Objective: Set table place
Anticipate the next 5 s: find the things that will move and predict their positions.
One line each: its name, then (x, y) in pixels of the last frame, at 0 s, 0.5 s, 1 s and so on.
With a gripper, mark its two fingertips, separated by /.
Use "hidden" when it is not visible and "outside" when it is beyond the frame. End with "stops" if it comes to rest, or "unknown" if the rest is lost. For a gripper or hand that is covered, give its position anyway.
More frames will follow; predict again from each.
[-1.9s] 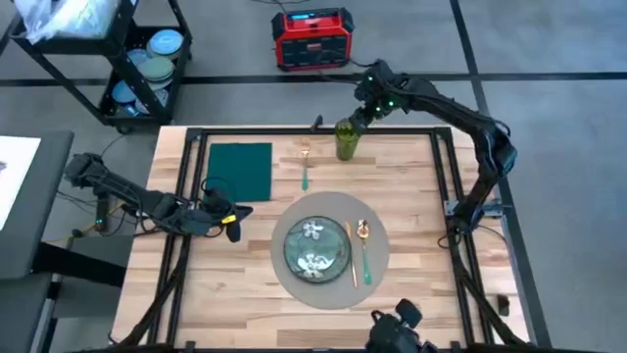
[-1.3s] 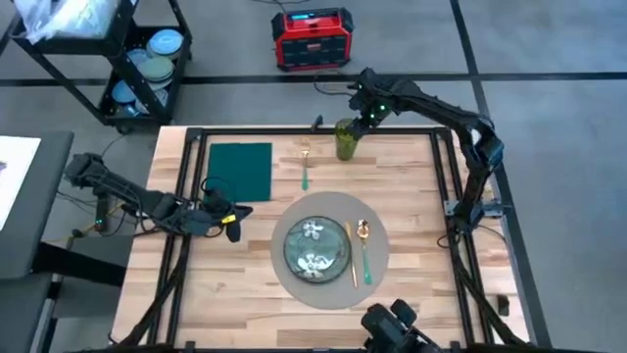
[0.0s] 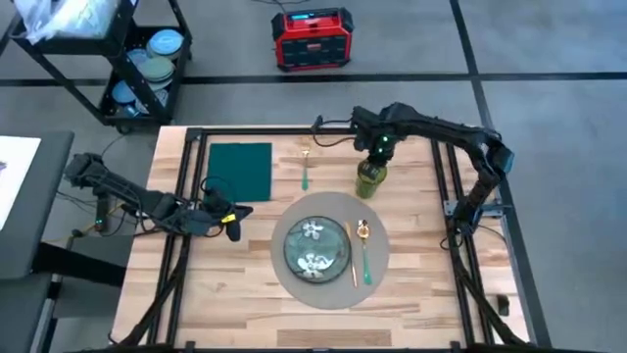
left gripper: (253, 208)/(253, 211) (253, 208)/(253, 211) (253, 208)/(253, 211) (253, 208)/(253, 211) (264, 174)/(263, 180) (271, 149)/(269, 158) (271, 138)/(267, 149) (268, 144)/(265, 155) (288, 135)/(284, 145) (277, 137)/(274, 147) (266, 139)/(263, 149)
right gripper: (370, 173)/(373, 177) (375, 166)/(378, 171) (370, 167)/(376, 174) (370, 162)/(378, 171) (392, 141)/(399, 149) (407, 130)/(414, 138) (412, 135)/(419, 143) (413, 137)/(420, 145) stops

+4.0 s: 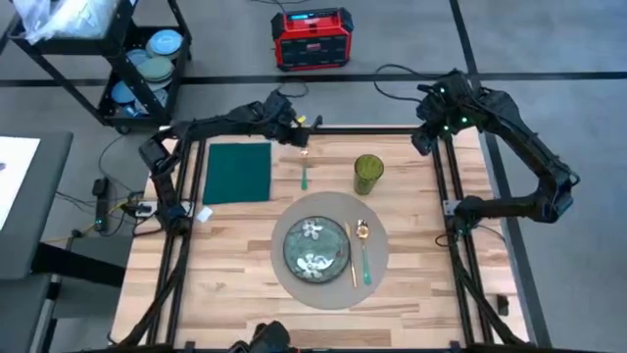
dark teal cloth napkin: (238, 173) (238, 173) (238, 173) (238, 173) (240, 172) (240, 172) (237, 173) (234, 174) (229, 174) (224, 174) (223, 173)
left gripper: (288, 135)/(284, 145) (277, 137)/(274, 147) (266, 139)/(263, 149) (256, 140)/(254, 150) (257, 144)/(256, 148) (257, 145)/(256, 149) (250, 146)/(249, 150) (243, 147)/(242, 150) (231, 145)/(230, 148) (220, 144)/(219, 147) (215, 143)/(214, 146)
right gripper: (413, 138)/(420, 146) (412, 140)/(420, 148) (411, 141)/(419, 149) (410, 142)/(418, 150) (411, 145)/(419, 153) (412, 145)/(420, 153) (413, 147)/(421, 154) (414, 148)/(422, 155) stops

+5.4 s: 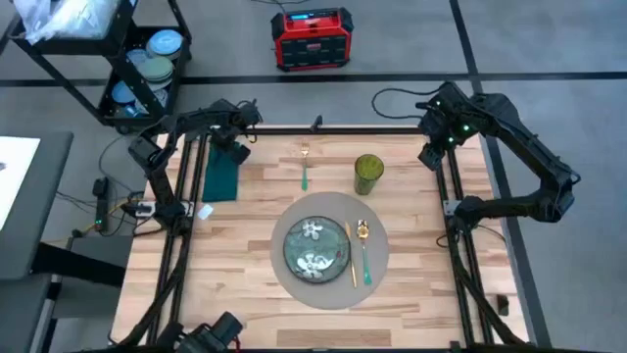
gold fork with teal handle: (305, 166) (305, 166) (305, 166) (305, 166) (305, 166) (305, 166) (304, 165) (295, 163) (270, 161) (237, 170) (223, 171)
left gripper: (212, 140)/(214, 145) (209, 138)/(214, 144) (248, 146)/(250, 154) (289, 155)/(295, 160) (300, 158)/(309, 161) (302, 160)/(307, 162) (303, 162)/(307, 163) (294, 160)/(298, 162) (269, 158)/(273, 160) (235, 167)/(239, 167) (221, 167)/(225, 167)

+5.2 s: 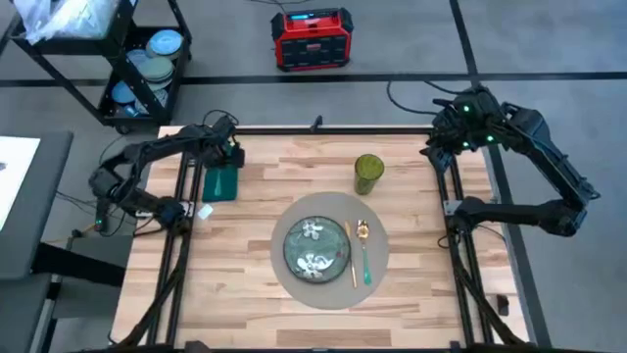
dark teal cloth napkin: (221, 172) (221, 172) (221, 172) (221, 172) (222, 172) (237, 193) (243, 210) (249, 227) (254, 242) (256, 245) (257, 247)
gold fork with teal handle: (219, 171) (220, 170) (220, 172) (220, 172) (221, 173) (236, 194) (242, 211) (249, 228) (254, 243) (256, 246) (257, 248)
left gripper: (218, 167)/(221, 167) (218, 167)/(222, 167) (215, 168)/(225, 168) (218, 174)/(228, 174) (220, 184)/(227, 184) (234, 206)/(240, 206) (240, 224)/(246, 224) (245, 242)/(251, 242) (250, 257)/(256, 256) (253, 260)/(259, 259) (264, 244)/(267, 241)
right gripper: (420, 151)/(429, 158) (420, 151)/(429, 158) (420, 151)/(429, 158) (420, 151)/(429, 158) (420, 151)/(429, 158) (420, 151)/(429, 158) (420, 151)/(425, 159) (420, 151)/(420, 160) (420, 151)/(416, 161) (421, 153)/(416, 162) (420, 157)/(417, 168)

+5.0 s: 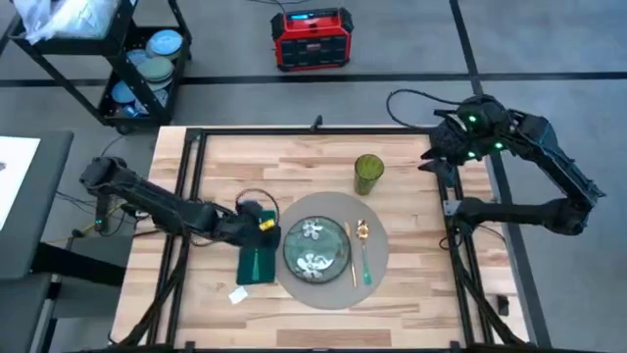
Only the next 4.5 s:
left gripper: (264, 244)/(267, 241) (241, 178)/(240, 182) (241, 186)/(240, 190) (251, 208)/(250, 212) stops
right gripper: (420, 157)/(417, 168) (417, 180)/(418, 189) (405, 196)/(409, 203) (395, 210)/(397, 218) (394, 206)/(395, 214) (393, 202)/(393, 211) stops

